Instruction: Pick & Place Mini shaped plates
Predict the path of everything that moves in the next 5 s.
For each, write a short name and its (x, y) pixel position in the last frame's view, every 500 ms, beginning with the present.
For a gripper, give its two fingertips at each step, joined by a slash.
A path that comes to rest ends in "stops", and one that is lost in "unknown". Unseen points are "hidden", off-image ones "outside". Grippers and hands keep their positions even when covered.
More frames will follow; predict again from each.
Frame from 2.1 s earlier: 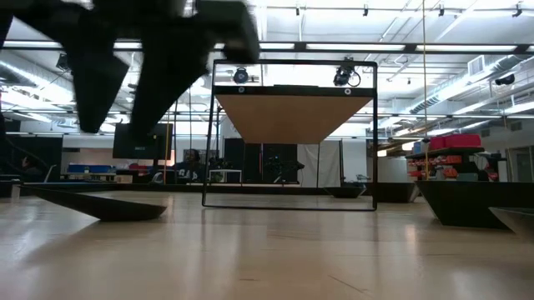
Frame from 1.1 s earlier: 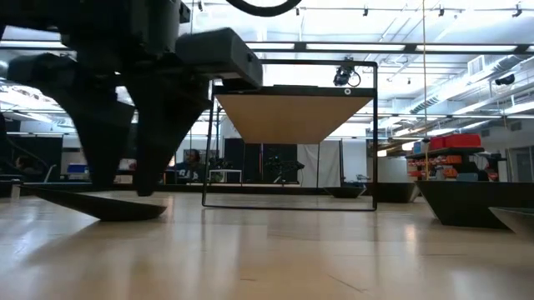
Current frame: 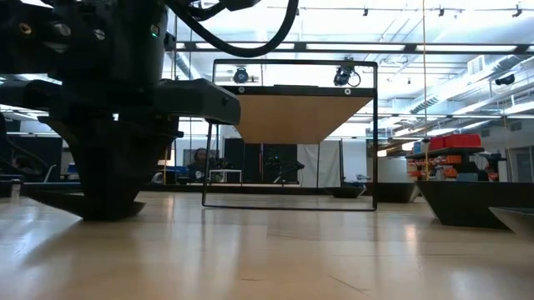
black leaf-shaped mini plate: (86, 205) (83, 207) (90, 190) (111, 109) (156, 43) (212, 8) (244, 22) (269, 50) (284, 80) (283, 92) (281, 95)
robot's left gripper: (115, 222)/(100, 219) (109, 220)/(106, 220) (116, 208)/(114, 207) (136, 132)/(134, 133) (179, 1)/(177, 1) outside (263, 1)/(262, 1) (271, 52)/(271, 52) (290, 89)/(290, 89) (282, 98)/(282, 99) (284, 97)/(284, 98)

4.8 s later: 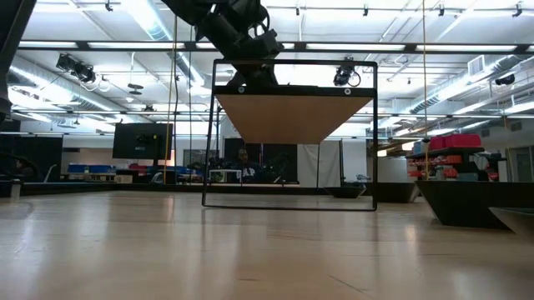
robot's left gripper: (284, 97)/(283, 98) (284, 97)/(284, 98) (285, 97)/(284, 97) (284, 97)/(283, 98) (285, 96)/(282, 99) (288, 92)/(282, 100) (286, 89)/(280, 97) (278, 98)/(276, 100) (273, 111)/(273, 111) stops

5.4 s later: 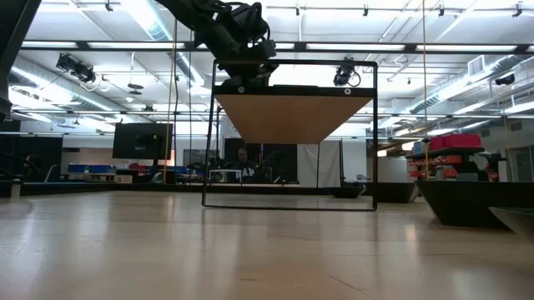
robot's left gripper: (276, 111)/(276, 111) (279, 117)/(279, 118) (283, 118)/(283, 118) (282, 119)/(282, 119) (282, 118)/(282, 119) (278, 122)/(278, 122) (275, 125)/(275, 125) (277, 125)/(277, 125) (279, 124)/(279, 124) (281, 121)/(281, 121) (273, 91)/(272, 91)

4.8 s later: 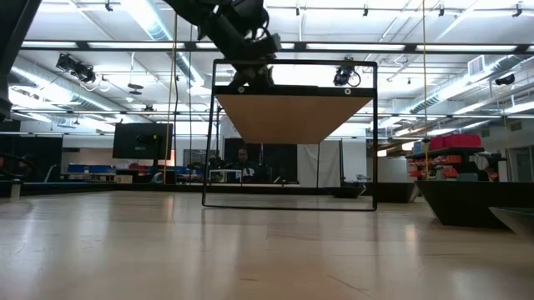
robot's left gripper: (280, 100)/(280, 100) (256, 85)/(255, 85) (253, 89)/(252, 89) (266, 108)/(266, 108) (287, 79)/(287, 79) (299, 94)/(298, 94) (293, 103)/(292, 103) (293, 109)/(293, 109) (296, 113)/(296, 113) (294, 114)/(294, 114) (287, 74)/(286, 74)

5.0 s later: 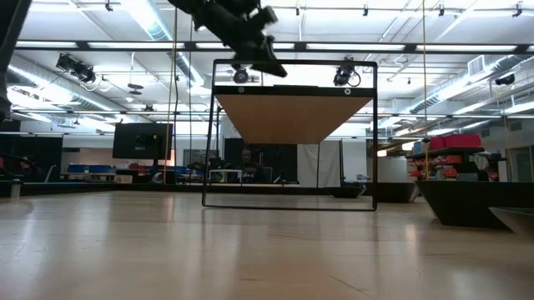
robot's left gripper: (287, 74)/(286, 74) (256, 57)/(254, 56) (218, 53)/(215, 39) (158, 15)/outside outside outside outside outside outside outside outside

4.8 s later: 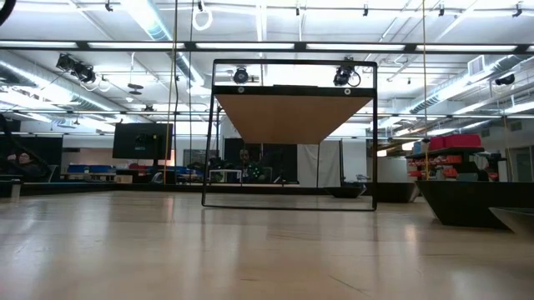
black angular mini plate: hidden hidden hidden hidden (17, 10) (208, 12) (236, 1) (271, 18) (291, 45) (294, 61) (292, 66)
robot's left gripper: outside outside outside outside outside (193, 24)/(193, 23) (227, 4)/(227, 4) (262, 21)/(262, 21) (279, 51)/(280, 50) (282, 67)/(283, 66) (278, 74)/(278, 72)

